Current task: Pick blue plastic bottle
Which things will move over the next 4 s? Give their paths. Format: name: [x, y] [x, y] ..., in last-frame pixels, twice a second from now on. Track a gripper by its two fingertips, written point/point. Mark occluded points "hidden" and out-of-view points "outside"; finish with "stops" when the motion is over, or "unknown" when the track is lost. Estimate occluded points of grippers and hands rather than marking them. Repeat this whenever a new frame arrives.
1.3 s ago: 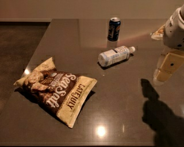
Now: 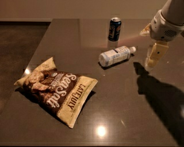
robot gripper: [149, 69]/[141, 34] [142, 64]/[132, 33] [137, 61]/[127, 33] [133, 61]/[122, 35] [130, 61]/[119, 36] [125, 57]/[118, 42] [121, 51]/[118, 44] [120, 44]/[118, 41] [119, 36]/[118, 33]

